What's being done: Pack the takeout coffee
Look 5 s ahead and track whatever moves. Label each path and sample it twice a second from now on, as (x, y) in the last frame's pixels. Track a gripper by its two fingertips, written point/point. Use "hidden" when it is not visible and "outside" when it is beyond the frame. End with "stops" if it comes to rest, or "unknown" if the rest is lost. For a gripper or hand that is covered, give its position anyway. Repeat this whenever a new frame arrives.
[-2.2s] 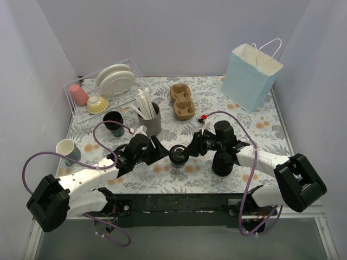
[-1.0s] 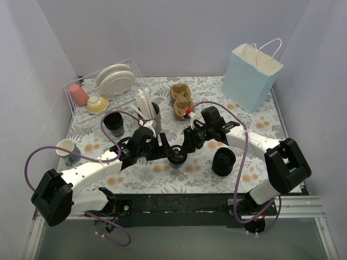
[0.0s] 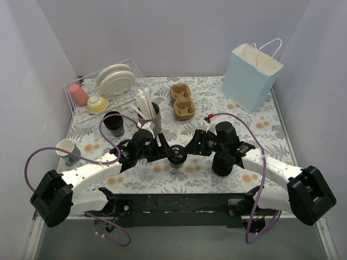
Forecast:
black lidded coffee cup: (177, 157) (175, 157) (171, 158) (168, 159) (168, 160) (168, 160) (168, 159) stops
robot's left gripper: (162, 156)/(173, 152) (162, 156)/(173, 152) (159, 160)/(170, 156) (155, 158)/(168, 153) (153, 155)/(162, 152) (153, 160)/(161, 156) (157, 160)/(162, 157) (159, 159)/(163, 156) (160, 159)/(164, 155) (157, 159)/(164, 155) (154, 159)/(160, 156)
robot's right gripper: (182, 150)/(190, 151) (179, 153)/(186, 155) (174, 154)/(179, 153) (172, 154)/(175, 153) (171, 154)/(175, 153) (171, 154)/(174, 153) (172, 154)/(175, 153) (173, 153)/(177, 152) stops

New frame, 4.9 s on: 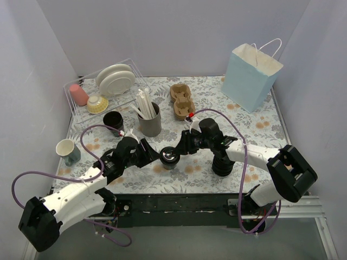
black lidded coffee cup: (170, 158) (171, 156) (172, 154) (173, 153) (174, 152) (176, 149) (177, 147) (179, 145) (180, 144) (179, 145) (178, 147)
robot's left gripper: (154, 159)/(160, 155) (155, 157)/(161, 154) (159, 156)/(162, 154) (162, 154)/(163, 152) (162, 154)/(164, 151) (164, 149)/(167, 147) (164, 147)/(167, 145) (167, 146)/(169, 145) (167, 145)/(171, 142) (158, 149)/(166, 145) (157, 143)/(165, 140)
robot's right gripper: (174, 152)/(177, 150) (175, 151)/(178, 149) (176, 150)/(180, 149) (178, 148)/(181, 147) (178, 147)/(182, 146) (181, 144)/(184, 143) (181, 143)/(185, 142) (183, 141)/(187, 140) (184, 140)/(188, 139) (181, 141)/(183, 140) (181, 142)/(183, 140)

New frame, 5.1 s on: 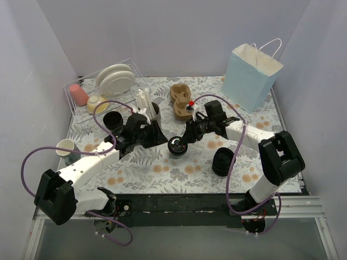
black lidded coffee cup: (177, 147) (176, 149) (176, 149) (176, 149) (176, 149) (176, 149) (176, 149) (177, 149) (179, 148) (188, 141) (208, 134)
robot's left gripper: (159, 142)/(167, 140) (163, 144)/(169, 143) (161, 145)/(168, 143) (161, 144)/(168, 143) (159, 143)/(165, 142) (161, 144)/(167, 143) (163, 145)/(167, 143) (164, 147)/(167, 145) (154, 144)/(165, 139) (142, 142)/(157, 141) (141, 144)/(157, 143)
robot's right gripper: (180, 143)/(183, 141) (179, 143)/(181, 141) (178, 144)/(180, 142) (178, 144)/(180, 142) (179, 144)/(180, 142) (179, 144)/(180, 142) (180, 145)/(182, 143) (180, 145)/(182, 143) (181, 144)/(184, 142) (187, 142)/(190, 140) (215, 125)/(220, 125)

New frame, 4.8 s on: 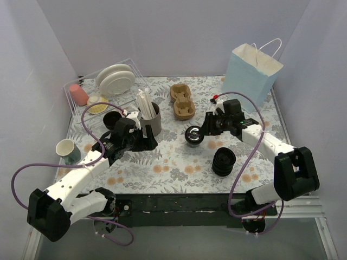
black lidded coffee cup: (194, 136) (237, 130) (245, 134) (248, 135) stops
light blue paper bag: (251, 77) (251, 77) (251, 77) (251, 77) (251, 77) (251, 77) (251, 77) (250, 76) (243, 61) (239, 55) (202, 101)
robot's left gripper: (141, 144)/(157, 143) (141, 144)/(157, 144) (140, 143)/(157, 142) (137, 141)/(154, 140) (133, 138)/(151, 136) (132, 139)/(151, 137) (133, 137)/(152, 136) (132, 136)/(151, 135) (129, 135)/(148, 133) (122, 134)/(142, 130) (113, 117)/(133, 109)
robot's right gripper: (199, 132)/(203, 131) (243, 127)/(247, 129) (252, 132)/(256, 135) (254, 132)/(260, 137) (260, 118)/(268, 124) (261, 69)/(272, 70) (251, 62)/(264, 58) (250, 67)/(250, 67) (243, 55)/(243, 55) (235, 57)/(235, 57) (204, 99)/(204, 99)

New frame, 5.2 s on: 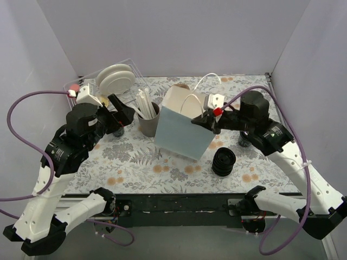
light blue paper bag: (185, 123) (169, 140) (160, 149) stops
robot's left gripper: (113, 118)/(133, 109) (112, 128)/(132, 118) (116, 138)/(135, 130) (122, 139)/(133, 134) (122, 138)/(135, 133) (121, 137)/(135, 133) (118, 139)/(135, 133) stops
robot's right gripper: (191, 120)/(191, 120) (169, 145)/(169, 145) (158, 152)/(158, 151) (162, 155)/(162, 142) (172, 114)/(182, 101) (189, 85)/(198, 81) (178, 99)/(185, 97) (178, 96)/(186, 94) (178, 94)/(186, 92) (179, 98)/(186, 96) (180, 98)/(185, 97)

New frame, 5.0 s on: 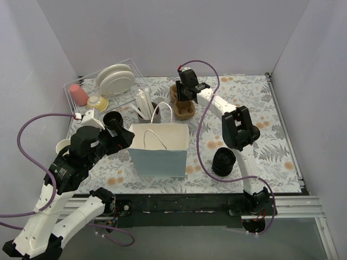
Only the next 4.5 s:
brown cardboard cup carrier: (183, 101) (183, 92) (190, 70) (180, 92) (171, 111) (163, 123) (161, 128) (161, 128) (162, 125) (160, 128)
robot's left gripper: (116, 139)/(133, 133) (116, 139)/(133, 133) (115, 140)/(132, 133) (119, 139)/(132, 134) (119, 140)/(132, 133) (123, 140)/(129, 136) (126, 138)/(129, 137) stops
robot's right gripper: (180, 98)/(185, 97) (179, 88)/(185, 87) (185, 67)/(191, 65) (186, 76)/(190, 69) (165, 119)/(166, 112) (159, 125)/(160, 118) (156, 130)/(158, 123) (157, 125)/(160, 118) (157, 125)/(160, 119) (155, 130)/(157, 124)

